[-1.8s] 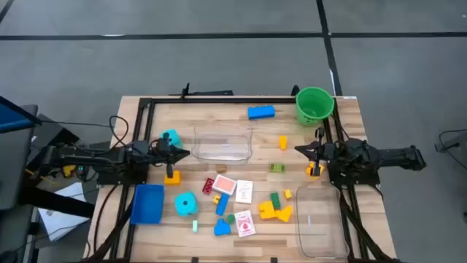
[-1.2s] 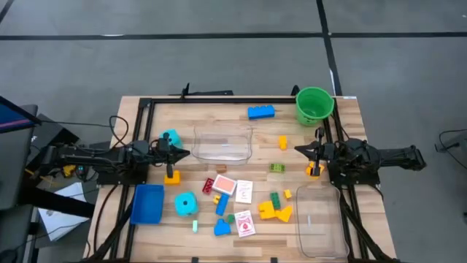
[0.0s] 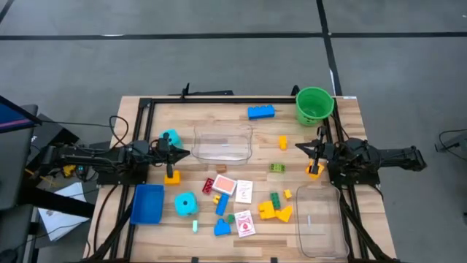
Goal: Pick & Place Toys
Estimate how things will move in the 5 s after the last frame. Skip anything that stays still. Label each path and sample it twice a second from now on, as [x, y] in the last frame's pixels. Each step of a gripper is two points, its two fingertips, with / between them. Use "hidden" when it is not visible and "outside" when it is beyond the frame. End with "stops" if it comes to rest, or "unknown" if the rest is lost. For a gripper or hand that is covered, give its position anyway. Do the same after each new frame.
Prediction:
robot's left gripper: [190, 152]/[190, 153] [188, 143]/[188, 144] [168, 125]/[168, 126] [160, 108]/[167, 122] [160, 101]/[171, 113] stops
robot's right gripper: [294, 145]/[294, 145] [306, 136]/[306, 136] [305, 137]/[305, 136] [305, 130]/[307, 121] [285, 121]/[294, 116] [280, 135]/[291, 133] [277, 140]/[287, 139] [278, 142]/[288, 141] [280, 144]/[290, 143] [281, 144]/[287, 143] [281, 145]/[286, 144]

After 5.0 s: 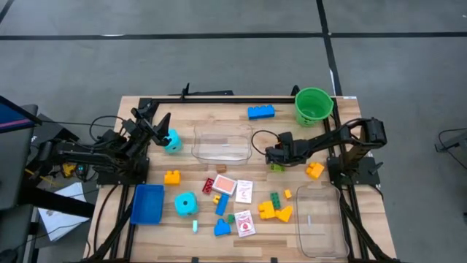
small yellow block: hidden hidden hidden hidden [287, 176] [288, 183] [281, 176] [265, 147] [251, 134] [246, 132] [242, 132]
robot's left gripper: [161, 101]/[171, 112] [161, 102]/[171, 112] [162, 102]/[172, 113] [156, 99]/[166, 110] [148, 93]/[158, 102] [152, 89]/[161, 97] [173, 82]/[185, 91] stops
robot's right gripper: [281, 145]/[286, 144] [280, 140]/[285, 138] [278, 142]/[283, 139] [280, 166]/[283, 161] [293, 192]/[294, 187] [296, 200]/[298, 195] [278, 180]/[280, 174] [263, 150]/[265, 145] [249, 139]/[250, 134] [245, 137]/[246, 131] [241, 137]/[242, 132]

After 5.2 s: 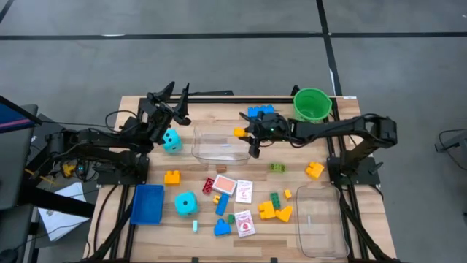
small yellow block: [240, 132] [241, 131] [235, 140] stops
lime green brick: [277, 167] [277, 167] [277, 167] [277, 167] [277, 167] [277, 167] [277, 167] hidden hidden hidden [263, 152]
robot's right gripper: [239, 137]/[240, 132] [240, 136]/[241, 130] [238, 136]/[241, 127] [241, 135]/[243, 127] [258, 149]/[261, 141] [269, 167]/[272, 159] [277, 172]/[280, 160] [279, 175]/[281, 162] [280, 172]/[282, 161] [277, 170]/[279, 165] [261, 158]/[263, 151]

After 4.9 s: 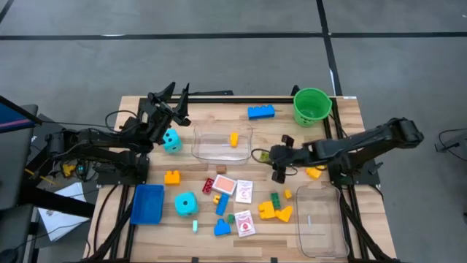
lime green brick: [266, 156] [251, 136] [241, 130] [239, 135] [231, 154] stops
robot's right gripper: [266, 161]/[267, 155] [248, 141]/[249, 134] [239, 135]/[241, 129] [240, 136]/[242, 128] [240, 135]/[243, 127] [256, 151]/[259, 145] [285, 149]/[290, 143] [302, 156]/[313, 150] [308, 168]/[321, 163] [307, 172]/[320, 167] [303, 177]/[316, 172]

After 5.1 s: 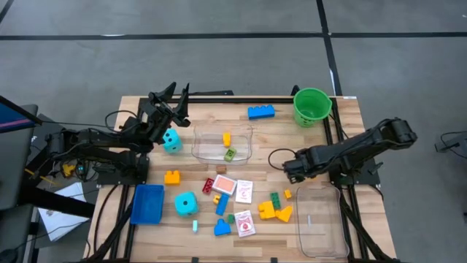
large yellow block: [310, 169] [296, 166] [290, 159] [290, 155] [290, 154] [288, 152] stops
robot's right gripper: [300, 176]/[312, 172] [284, 170]/[296, 166] [279, 162]/[290, 157] [286, 155]/[299, 152] [286, 155]/[299, 156] [285, 154]/[297, 152] [284, 149]/[297, 149] [283, 149]/[297, 149] [283, 146]/[298, 147] [283, 147]/[298, 149] [283, 149]/[298, 152]

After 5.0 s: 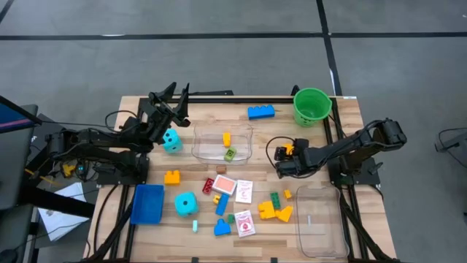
large yellow block: [290, 149] [290, 150] [291, 150] [287, 146] [275, 134] [264, 122] [251, 123] [236, 134] [237, 134] [237, 134] [239, 131]
robot's right gripper: [283, 149]/[298, 152] [285, 152]/[299, 155] [287, 151]/[301, 153] [288, 151]/[300, 152] [278, 144]/[289, 143] [262, 124]/[274, 120] [236, 132]/[242, 125] [231, 143]/[237, 134] [234, 144]/[240, 133] [234, 144]/[240, 133] [235, 138]/[242, 129]

